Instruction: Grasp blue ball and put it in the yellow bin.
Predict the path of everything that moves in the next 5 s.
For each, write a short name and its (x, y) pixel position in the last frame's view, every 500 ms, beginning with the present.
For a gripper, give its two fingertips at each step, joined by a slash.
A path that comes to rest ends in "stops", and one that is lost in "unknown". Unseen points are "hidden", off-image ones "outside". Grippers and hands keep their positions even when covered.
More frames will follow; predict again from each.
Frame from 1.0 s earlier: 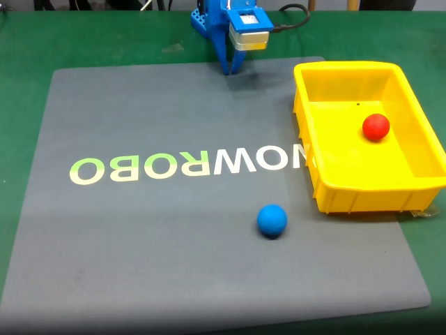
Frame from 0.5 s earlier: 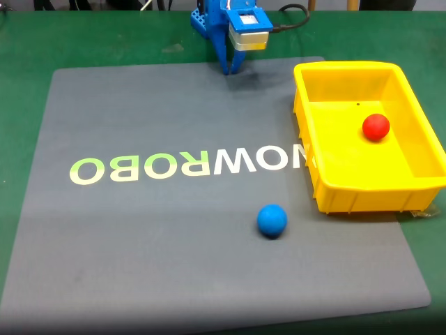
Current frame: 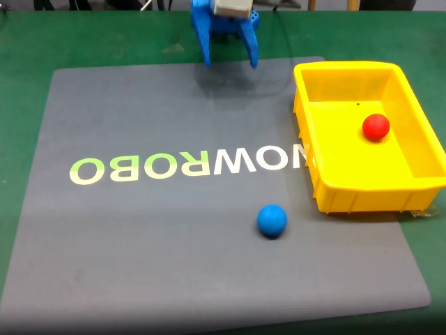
blue ball: (272, 220) (272, 220) (272, 220) (272, 220) (272, 220) (272, 220) (265, 220) (265, 169) (324, 95) (367, 53) (368, 146)
blue gripper: (208, 66)/(254, 67) (203, 93)/(258, 92) (210, 156)/(267, 152) (228, 195)/(284, 188) (238, 221)/(293, 212) (247, 236)/(302, 228) (251, 239)/(281, 236) (252, 189)/(281, 188) (314, 116)/(340, 112) (359, 74)/(382, 68) (350, 64)/(399, 45)

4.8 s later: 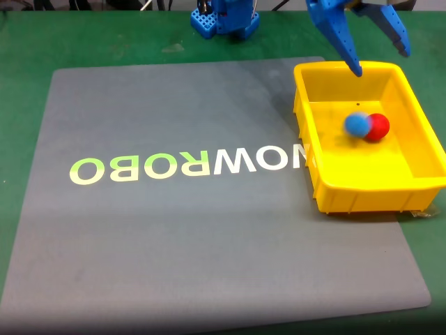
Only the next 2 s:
blue ball: (358, 125) (383, 179) (411, 182) stops
blue gripper: (360, 76)/(408, 56) (336, 47)/(386, 29) (234, 51)/(243, 50) (222, 76)/(229, 75) (221, 74)/(228, 73)

